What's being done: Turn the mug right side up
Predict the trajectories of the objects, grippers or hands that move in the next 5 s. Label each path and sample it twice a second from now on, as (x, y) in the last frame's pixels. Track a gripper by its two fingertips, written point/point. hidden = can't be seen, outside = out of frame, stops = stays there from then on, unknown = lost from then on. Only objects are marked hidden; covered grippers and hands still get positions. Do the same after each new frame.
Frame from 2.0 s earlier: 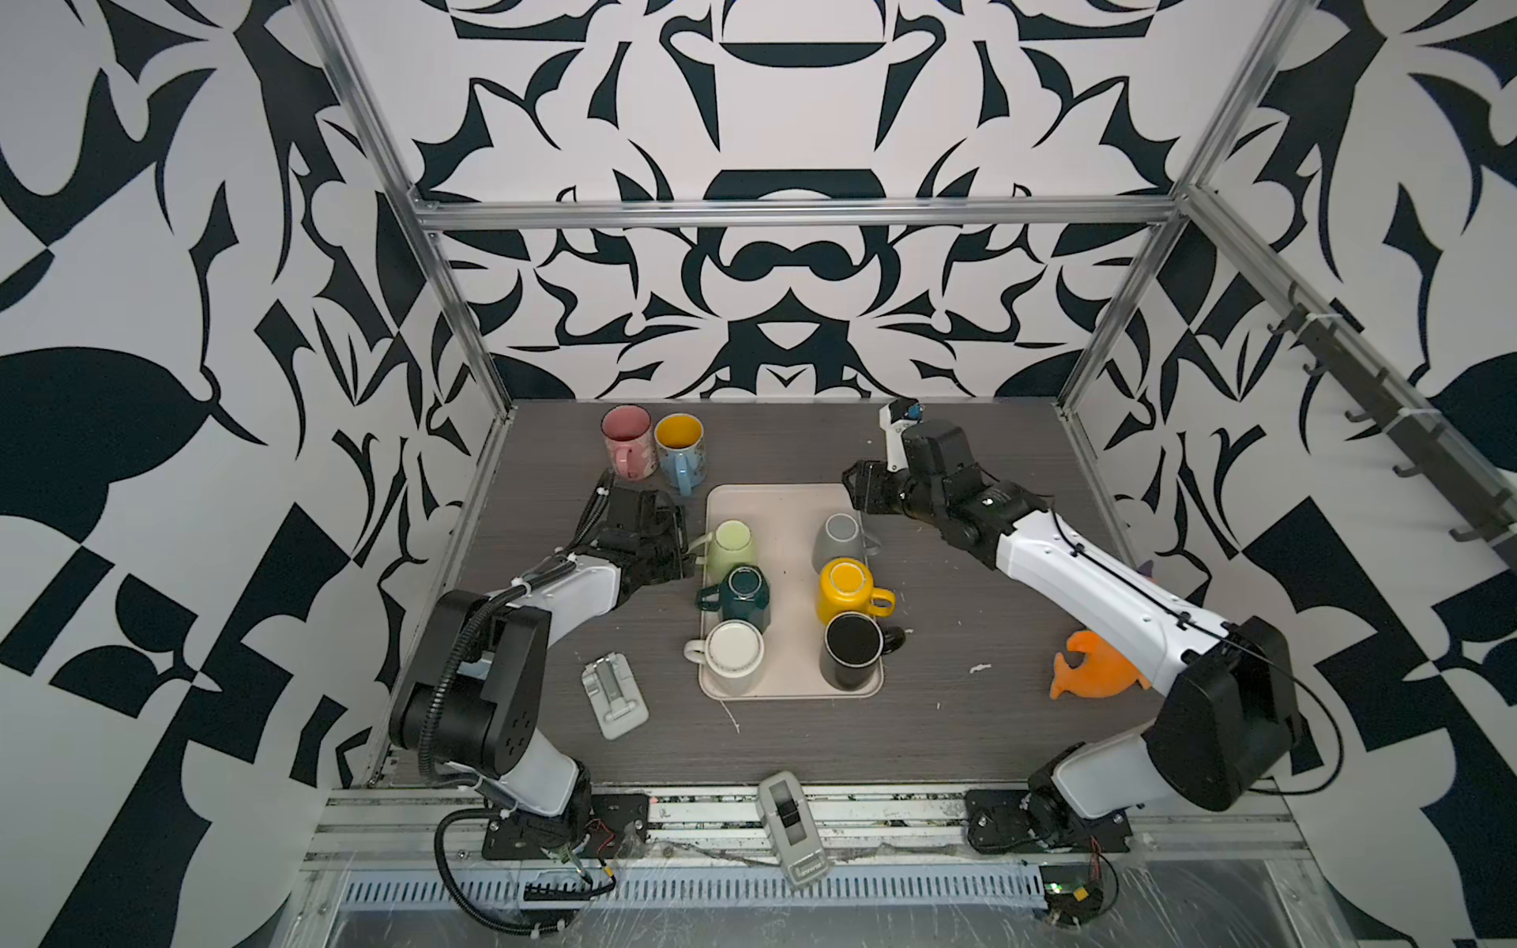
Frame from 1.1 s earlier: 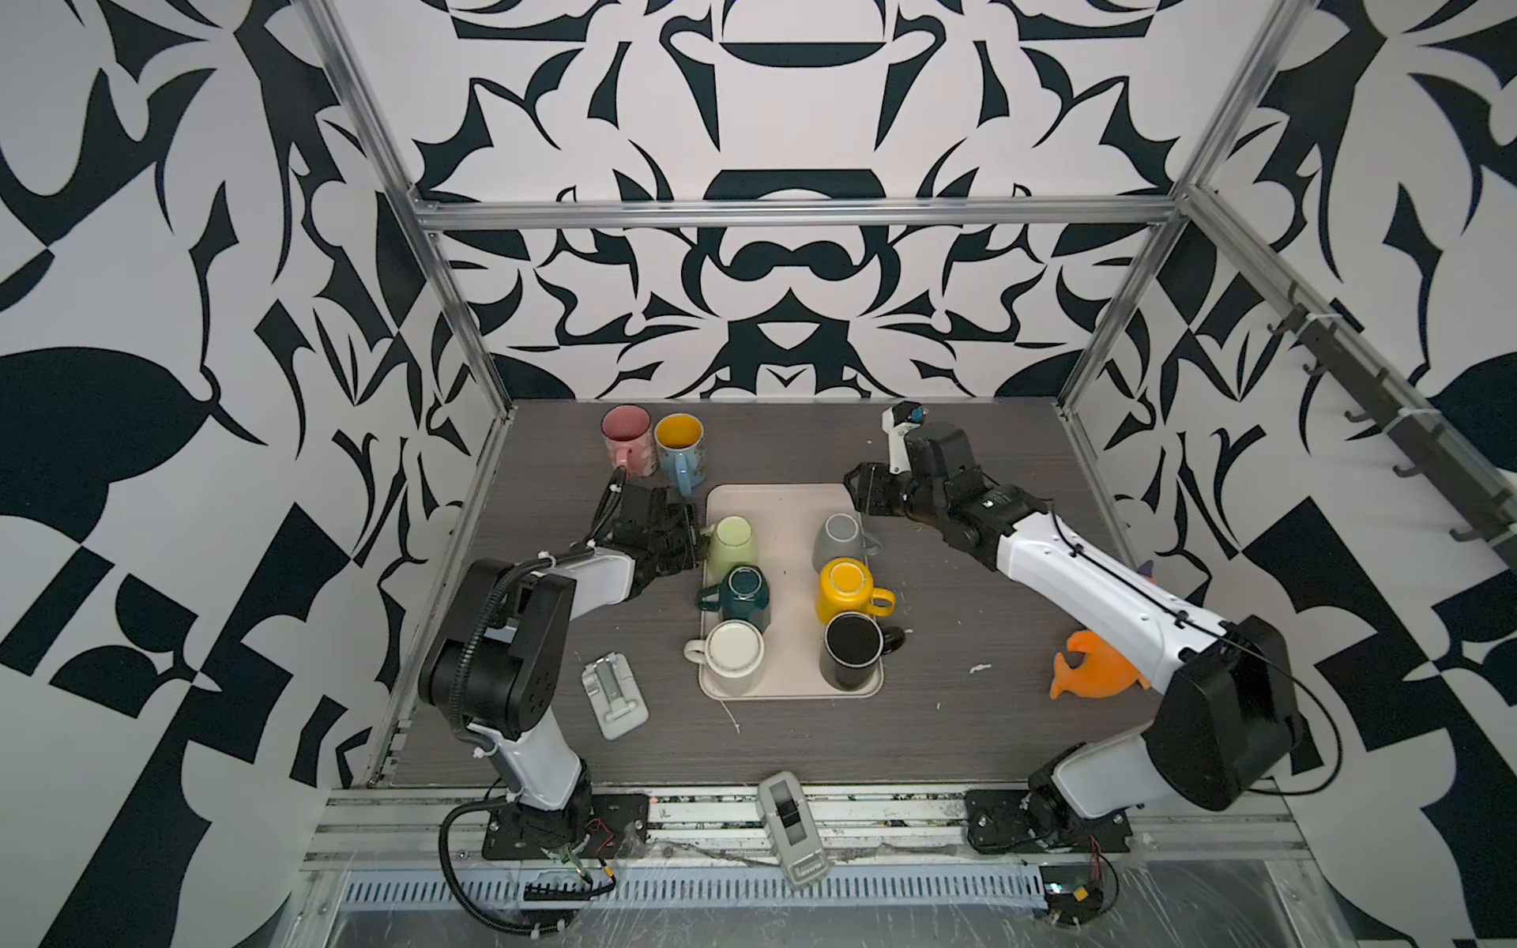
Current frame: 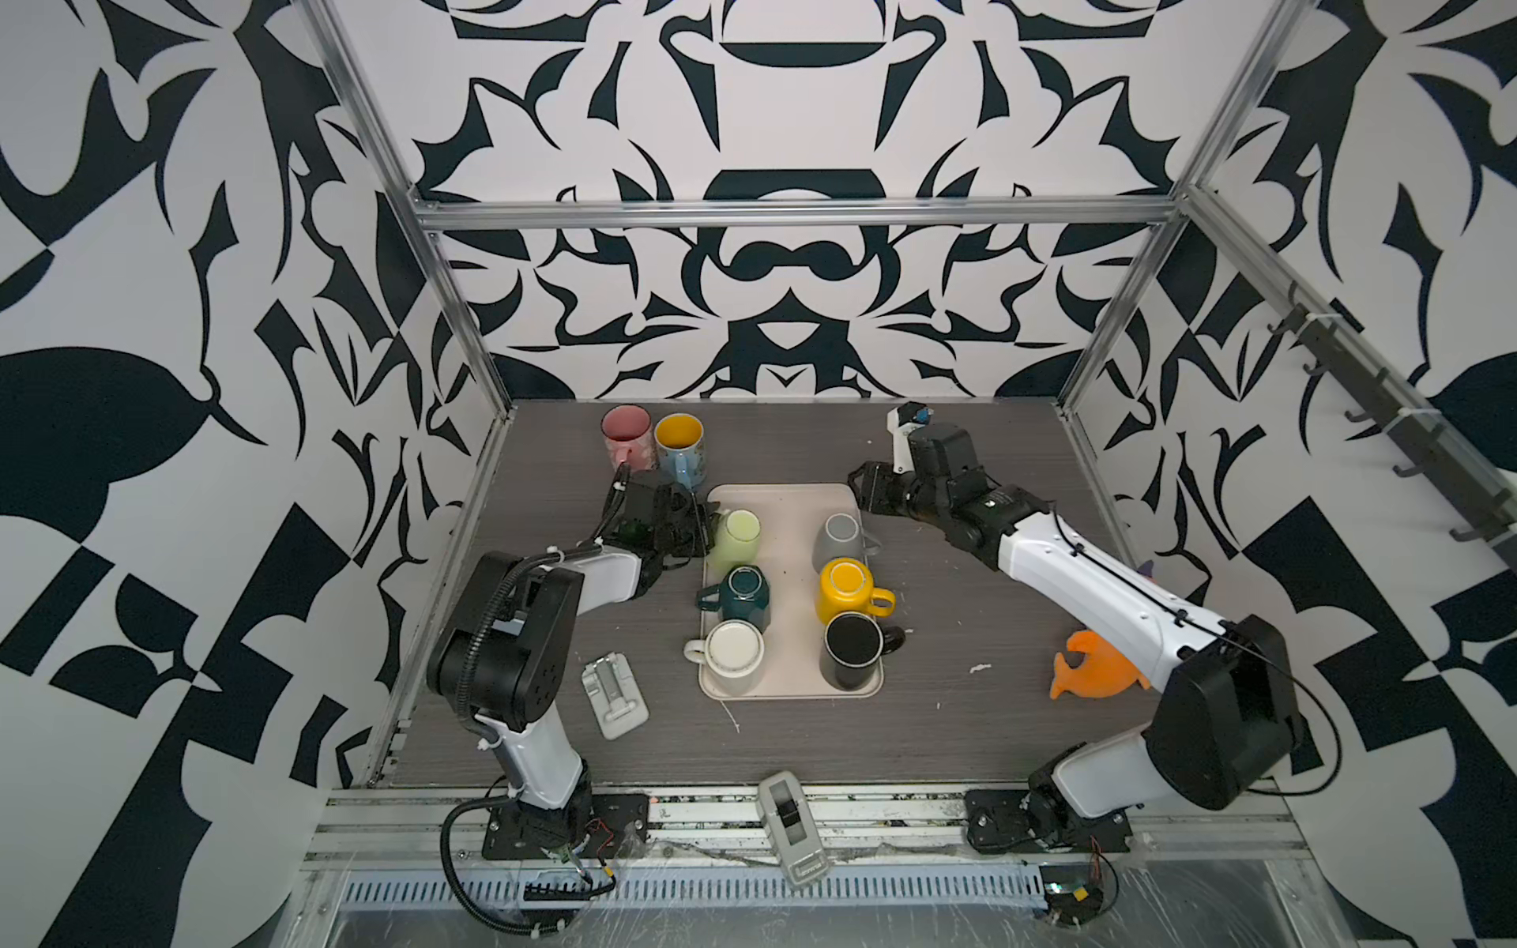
light green mug: (735, 540) (737, 521) (747, 491) (757, 462) (771, 462) (779, 461) (783, 464) (788, 463) (807, 459) (817, 431) (796, 422)
robot's left gripper: (718, 508)/(717, 503) (717, 484)/(717, 479) (724, 444)/(726, 439) (788, 452)/(793, 453) (813, 483)/(818, 488) (816, 488)/(819, 493) (816, 493)/(818, 498) (825, 499)/(828, 504) (818, 489)/(830, 513) (749, 445)/(786, 474) (604, 446)/(650, 434)
robot's right gripper: (850, 478)/(878, 481) (852, 479)/(879, 482) (858, 477)/(884, 480) (853, 462)/(873, 462) (837, 448)/(858, 443) (828, 470)/(848, 457) (827, 493)/(846, 479) (826, 490)/(828, 488) (831, 487)/(833, 486) (858, 462)/(861, 461) (768, 435)/(770, 434)

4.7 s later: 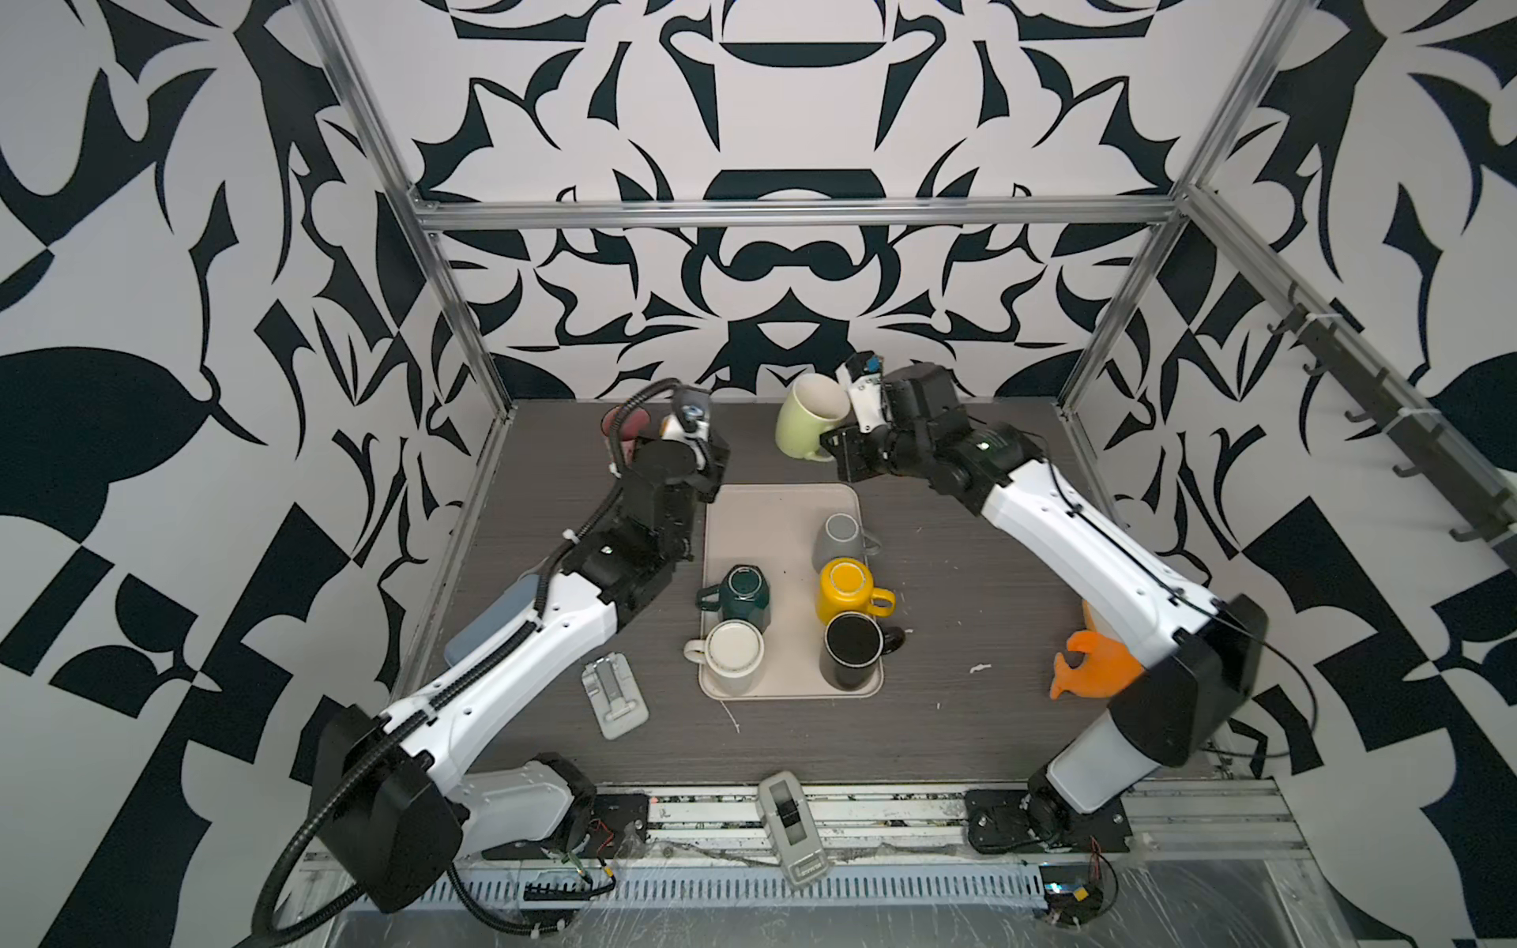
light green mug: (811, 417) (786, 425) (761, 433) (737, 441) stops
robot's left gripper: (665, 419)/(714, 431) (611, 464)/(652, 448) (604, 486)/(640, 465) (606, 489)/(641, 468) (603, 493)/(639, 472) (603, 504)/(638, 483) (598, 507)/(633, 485) (595, 505)/(631, 484) (590, 509)/(624, 487) (600, 515)/(625, 486) (604, 528)/(626, 497)
robot's right gripper: (827, 445)/(830, 444) (755, 440)/(757, 439) (753, 453)/(755, 452) (744, 462)/(746, 461) (740, 460)/(743, 460) (738, 461)/(741, 460) (726, 448)/(741, 445) (726, 455)/(753, 450) (746, 438)/(775, 434) (881, 488)/(913, 496) (914, 526)/(941, 552)

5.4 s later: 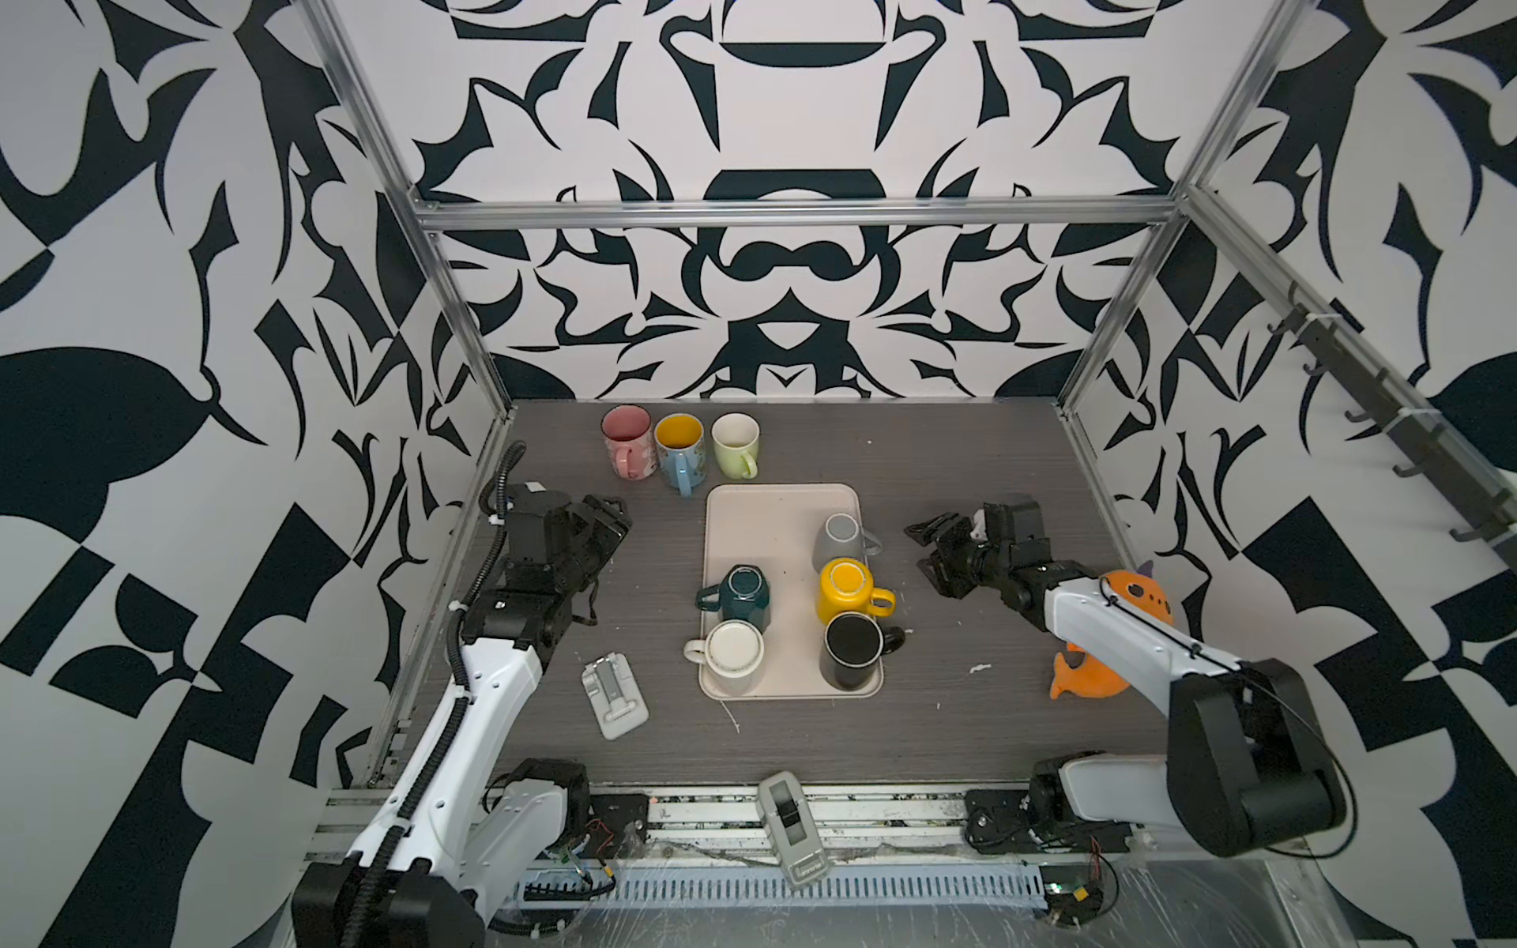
grey mug: (839, 540) (839, 540) (839, 540) (839, 540) (839, 539) (838, 535) (834, 527) (834, 495) (813, 471) (832, 477) (847, 486)
robot's left gripper: (598, 534)/(621, 501) (592, 538)/(616, 504) (592, 538)/(616, 505) (593, 539)/(617, 505) (594, 541)/(618, 507) (594, 541)/(619, 507) (594, 540)/(618, 506) (592, 538)/(617, 505) (596, 507)/(622, 479) (623, 438)/(653, 424) (685, 410)/(710, 413)
robot's right gripper: (906, 530)/(918, 562) (891, 515)/(894, 545) (874, 520)/(876, 550) (869, 518)/(870, 541) (864, 512)/(864, 530) (860, 506)/(859, 521) (847, 501)/(847, 504) (838, 472)/(838, 473) (805, 429)/(806, 429) (807, 483)/(808, 482) (821, 502)/(822, 501)

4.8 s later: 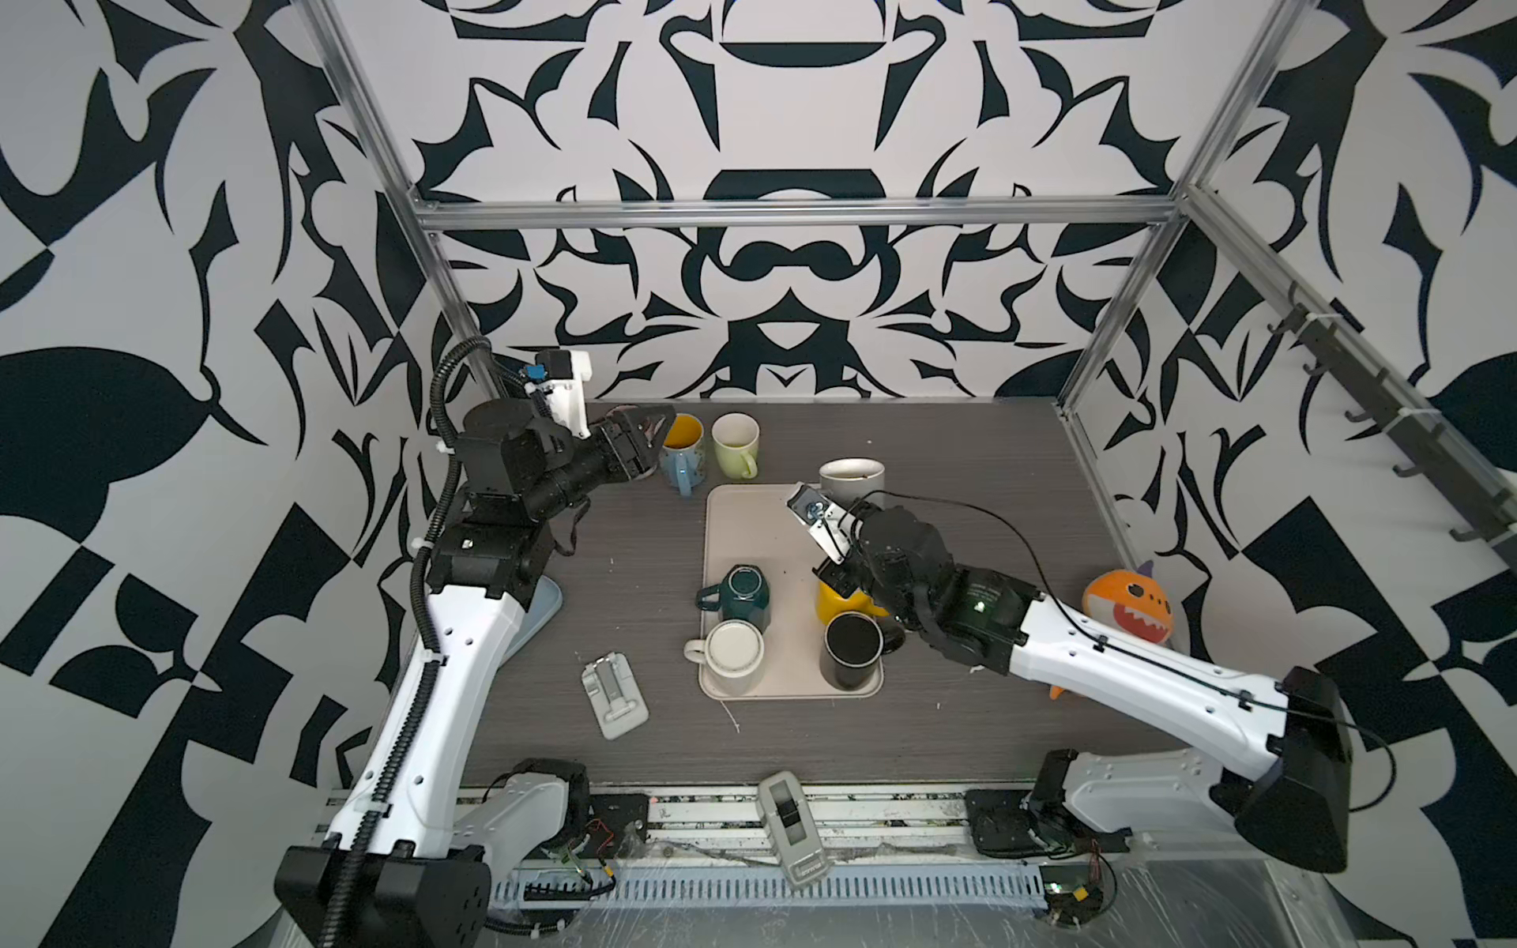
grey mug: (851, 493) (840, 475) (830, 461) (822, 463) (815, 460) (811, 457) (807, 454) (804, 449) (804, 445) (806, 424) (803, 402)
robot's left gripper: (647, 417)/(674, 411) (752, 431)/(775, 452) (767, 459)/(794, 487) (768, 464)/(796, 491) (771, 465)/(795, 488) (777, 470)/(798, 491) (779, 478)/(791, 489) (780, 478)/(787, 484) (785, 466)/(792, 471) (785, 463)/(793, 466) (793, 415)/(802, 416)
robot's right gripper: (816, 513)/(817, 512) (806, 490)/(807, 489) (792, 488)/(793, 486) (784, 493)/(784, 492) (781, 489)/(781, 488) (774, 486)/(775, 485) (773, 483)/(774, 482) (774, 483)/(775, 482) (789, 494)/(800, 479) (853, 484)/(876, 469) (905, 489)/(941, 478)

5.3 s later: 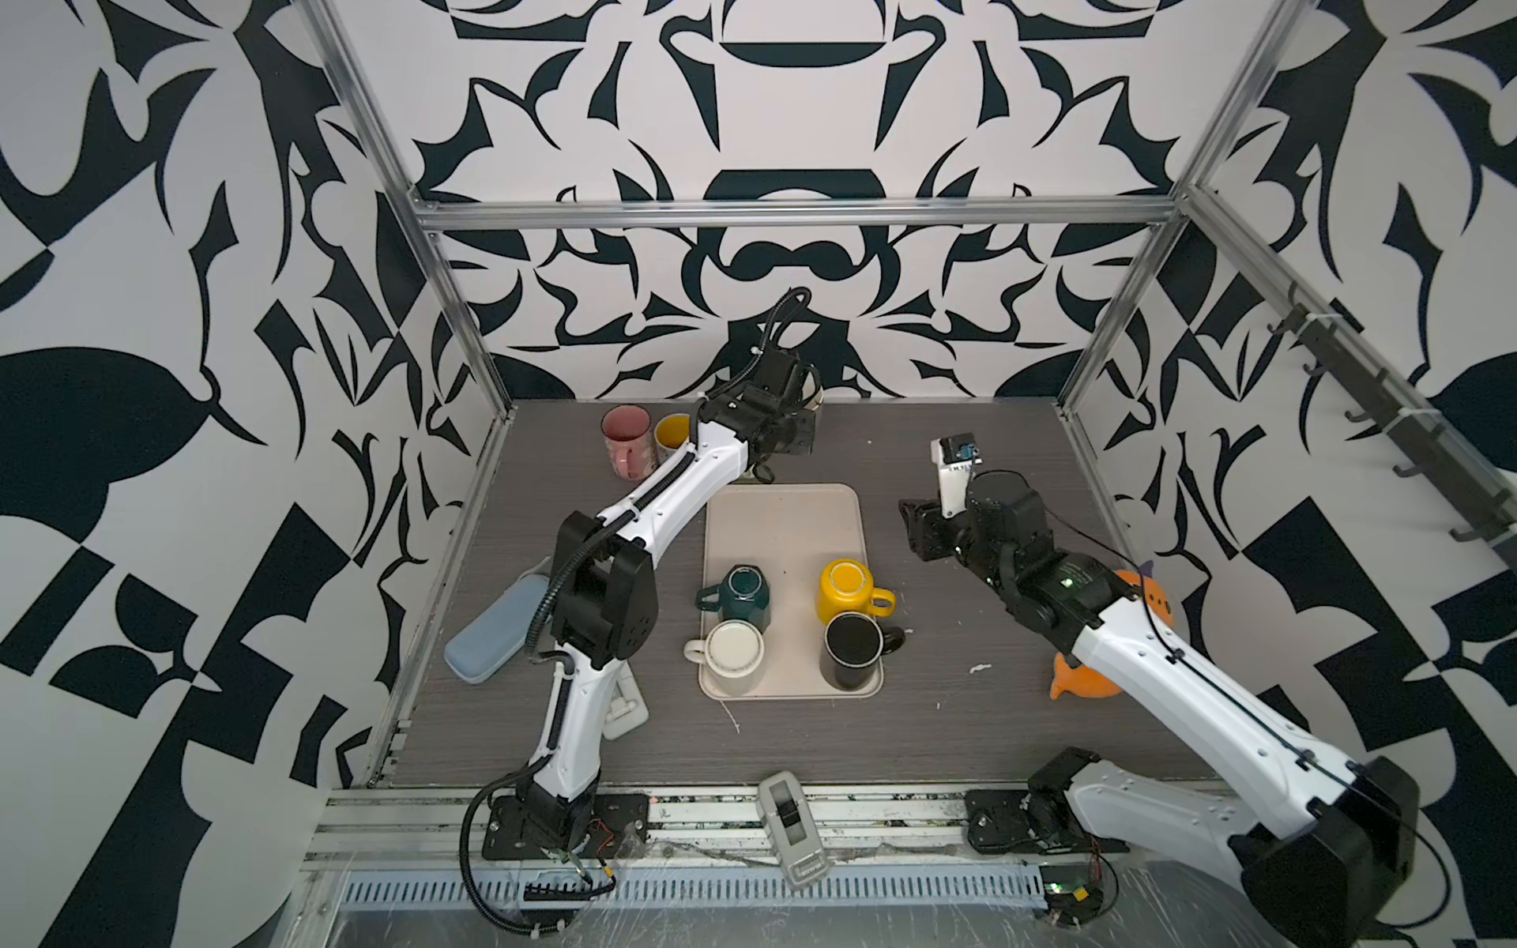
grey mug: (796, 401) (794, 424) (785, 434) stops
robot's left gripper: (788, 426)/(797, 428) (789, 434)/(797, 434) (776, 439)/(784, 438) (775, 449)/(783, 449) (775, 452)/(783, 452) (773, 454)/(785, 453) (764, 463)/(788, 462) (756, 421)/(785, 416) (686, 524)/(708, 498) (674, 588)/(678, 551) (701, 600)/(702, 558)
robot's right gripper: (900, 502)/(937, 495) (870, 521)/(902, 516) (869, 521)/(900, 517) (867, 521)/(898, 517) (866, 520)/(897, 517) (866, 520)/(896, 517) (865, 520)/(895, 517) (857, 525)/(886, 524) stops

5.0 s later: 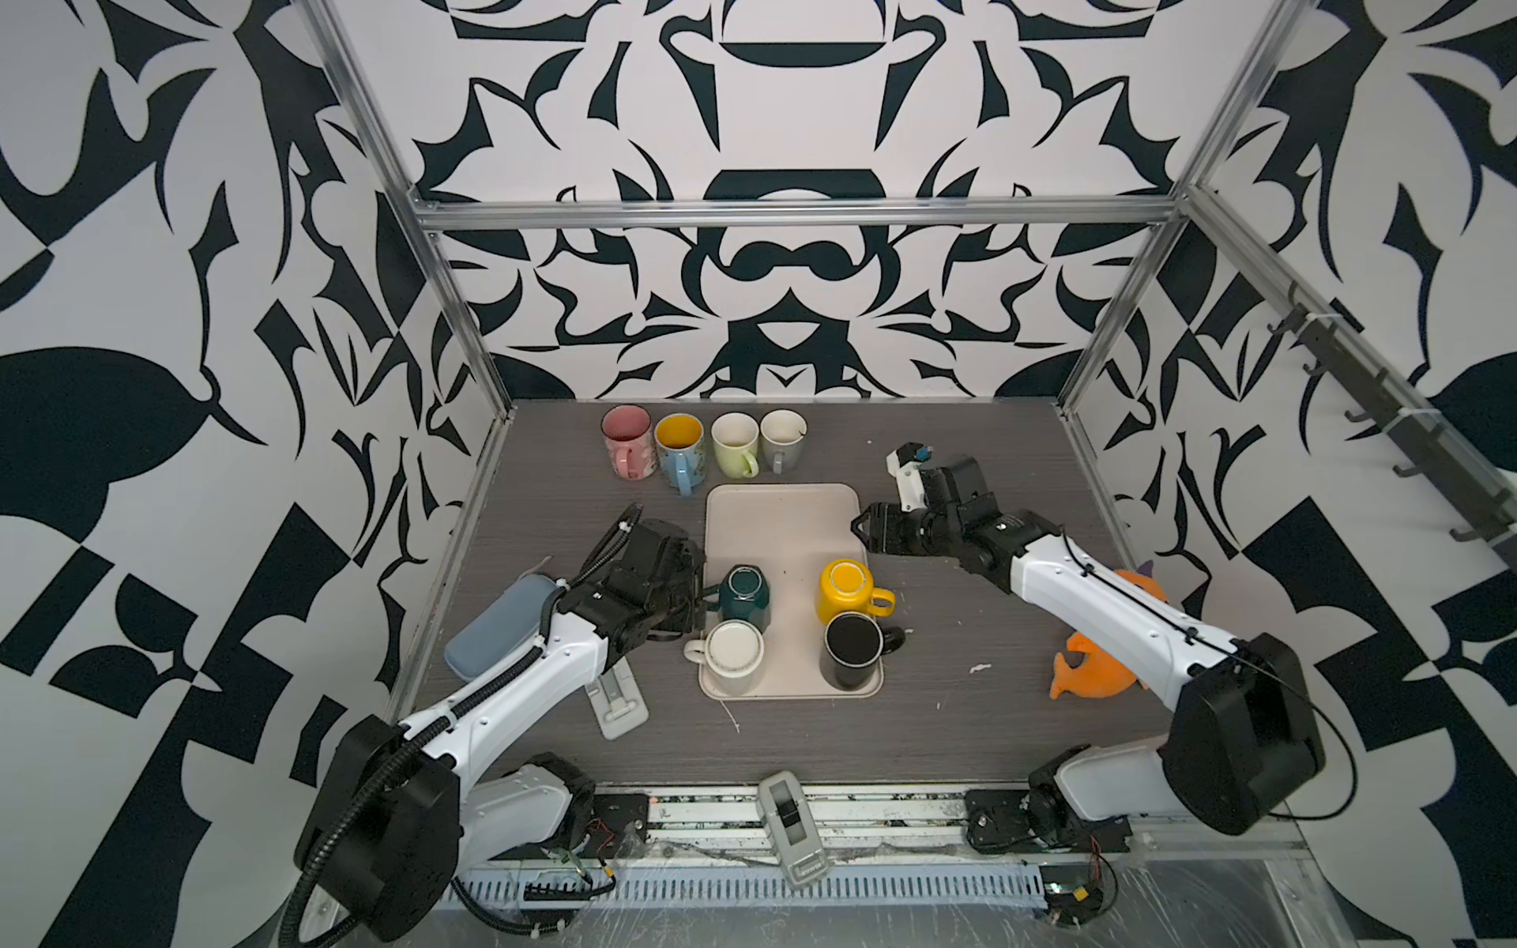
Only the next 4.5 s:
dark teal mug: (740, 595) (740, 595) (740, 595) (743, 594) (747, 588) (751, 581) (758, 540) (753, 516) (740, 510) (730, 500)
robot's left gripper: (703, 601)/(703, 558) (710, 606)/(710, 563) (711, 602)/(711, 566) (714, 593)/(714, 566) (724, 576)/(724, 564) (735, 547)/(735, 542) (748, 502)/(748, 497) (757, 470)/(761, 468) (762, 477)/(767, 479) (768, 510)/(772, 514)
robot's right gripper: (852, 527)/(881, 529) (851, 529)/(881, 531) (851, 530)/(880, 532) (850, 530)/(879, 532) (850, 530)/(878, 532) (850, 531)/(879, 533) (850, 531)/(879, 533) (848, 525)/(877, 527) (848, 512)/(874, 514) (853, 480)/(879, 478)

